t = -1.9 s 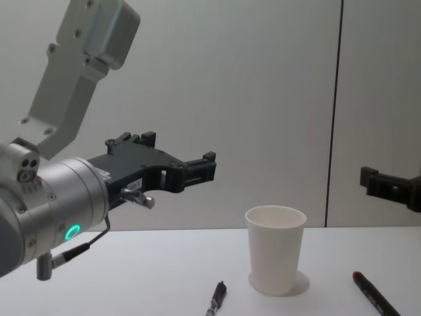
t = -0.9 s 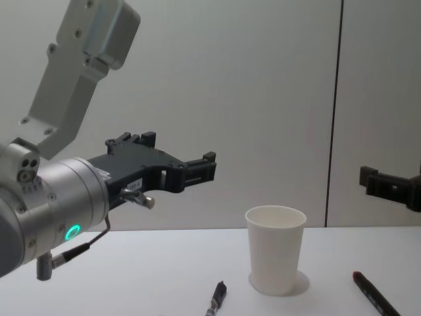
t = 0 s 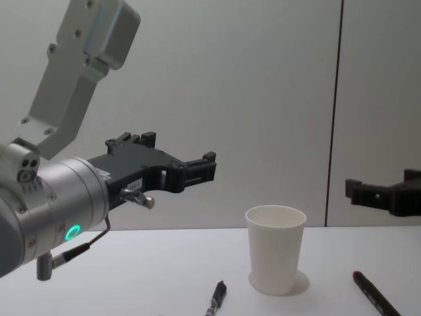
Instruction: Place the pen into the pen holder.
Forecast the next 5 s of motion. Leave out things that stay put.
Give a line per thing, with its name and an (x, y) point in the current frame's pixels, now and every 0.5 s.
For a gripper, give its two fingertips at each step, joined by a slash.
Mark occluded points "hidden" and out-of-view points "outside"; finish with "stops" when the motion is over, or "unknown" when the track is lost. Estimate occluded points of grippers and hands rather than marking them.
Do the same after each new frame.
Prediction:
right gripper: (349, 188)/(407, 176) (351, 207)/(407, 197) (355, 224)/(407, 215) (359, 237)/(407, 228) (358, 248)/(404, 238) (355, 259)/(399, 247) (348, 263)/(391, 250) (343, 266)/(385, 253) (343, 272)/(382, 259) (348, 279)/(374, 270) (353, 283)/(365, 278)

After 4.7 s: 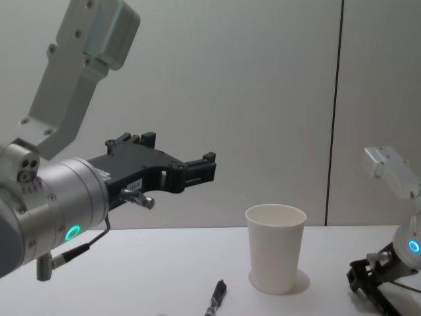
black marker with red ends: (381, 300) (382, 302) (377, 279) (366, 244) (347, 203) (319, 167) (292, 152) (279, 157) (273, 165) (270, 179) (279, 210)
right gripper: (351, 282)/(369, 275) (355, 284)/(363, 280) (350, 255)/(359, 251) (341, 217)/(350, 214) (324, 176)/(334, 172) (299, 139)/(310, 135) (275, 122)/(287, 119) (262, 127)/(275, 124) (257, 135)/(270, 131) (254, 142)/(270, 138) (247, 149)/(277, 142)

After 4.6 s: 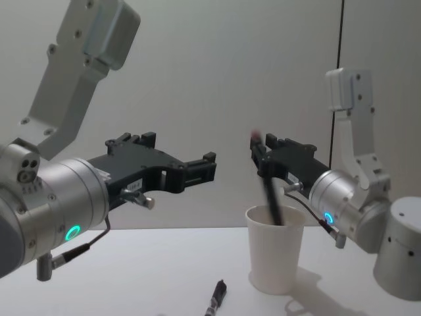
black marker with red ends: (269, 182) (281, 217) (288, 237) stops
white paper cup: (275, 250) (281, 251) (285, 251) stops
left gripper: (151, 138)/(210, 158) (151, 138)/(210, 158) (151, 138)/(210, 158) (151, 138)/(210, 158) (151, 138)/(210, 158) (151, 138)/(210, 158) (151, 138)/(210, 158) (151, 138)/(210, 158) (150, 140)/(210, 160) (146, 159)/(206, 180) (142, 201)/(201, 219)
right gripper: (253, 143)/(270, 140) (245, 151)/(279, 143) (247, 157)/(291, 145) (262, 158)/(307, 147) (278, 159)/(323, 148) (316, 176)/(362, 163) (349, 201)/(397, 187) (368, 217)/(417, 202) (375, 221)/(420, 206) (377, 222)/(420, 208) (378, 223)/(420, 208)

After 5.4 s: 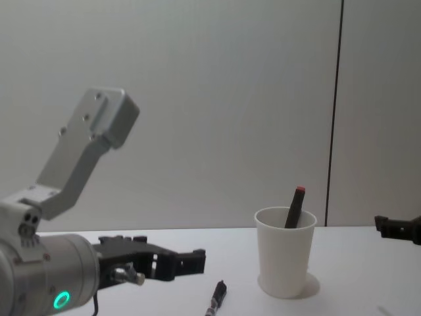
black and clear click pen: (212, 309) (212, 309) (212, 309) (212, 309) (212, 309) (212, 309) (212, 309) (216, 310) (217, 309) (206, 291) (193, 254)
left gripper: (142, 242)/(200, 256) (145, 273)/(201, 285) (153, 285)/(209, 296) (161, 297)/(216, 307) (168, 307)/(223, 315) (172, 309)/(226, 315) (180, 312)/(223, 315) (194, 315)/(215, 315) (202, 314)/(211, 315) (193, 298)/(202, 301) (177, 263)/(187, 266)

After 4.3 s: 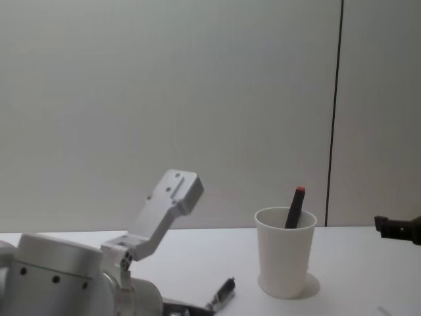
black and clear click pen: (212, 305) (198, 269) (185, 232) (172, 196) (204, 168) (249, 159) (292, 170) (318, 183) (332, 189) stops
left gripper: (199, 312)/(208, 315) (184, 277)/(193, 280) (168, 241)/(178, 246) (153, 206)/(163, 211) (184, 177)/(195, 183) (225, 169)/(236, 177) (265, 181)/(275, 189) (289, 193)/(298, 203) (301, 200)/(309, 210) (303, 201)/(311, 211) (304, 201)/(312, 211)
right gripper: (378, 223)/(420, 208) (378, 223)/(420, 208) (378, 223)/(420, 208) (378, 223)/(420, 208) (378, 223)/(420, 208) (378, 223)/(420, 208) (378, 223)/(420, 208) (378, 223)/(420, 208) (378, 223)/(420, 208) (379, 223)/(420, 210) (383, 229)/(420, 219)

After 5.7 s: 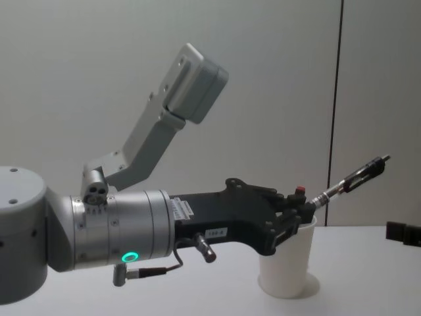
left gripper: (304, 201)/(312, 211) (304, 201)/(312, 211) (304, 201)/(312, 211) (304, 201)/(312, 211) (304, 201)/(312, 211) (304, 201)/(312, 211) (304, 201)/(312, 211) (304, 201)/(313, 211) (304, 200)/(315, 213) (299, 194)/(325, 222) (290, 188)/(332, 230)
right gripper: (389, 230)/(420, 230) (385, 213)/(417, 221) (374, 202)/(400, 216) (361, 187)/(384, 208) (348, 174)/(369, 201) (337, 168)/(357, 201) (333, 167)/(350, 199) (339, 164)/(348, 185) (350, 159)/(354, 167) (353, 157)/(357, 165) (354, 158)/(358, 166)

